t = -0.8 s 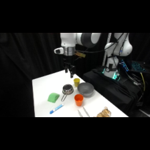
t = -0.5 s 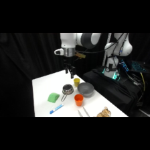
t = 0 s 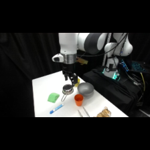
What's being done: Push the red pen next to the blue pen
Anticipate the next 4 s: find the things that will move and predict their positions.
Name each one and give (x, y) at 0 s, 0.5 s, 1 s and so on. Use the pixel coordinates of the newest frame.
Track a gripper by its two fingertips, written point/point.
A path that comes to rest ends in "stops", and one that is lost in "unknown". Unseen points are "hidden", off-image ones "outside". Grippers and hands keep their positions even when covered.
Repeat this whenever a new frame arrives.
robot gripper: (66, 80)/(73, 86) (64, 98)/(74, 107) (62, 108)/(74, 120) outside outside outside outside outside (50, 111)/(52, 112)

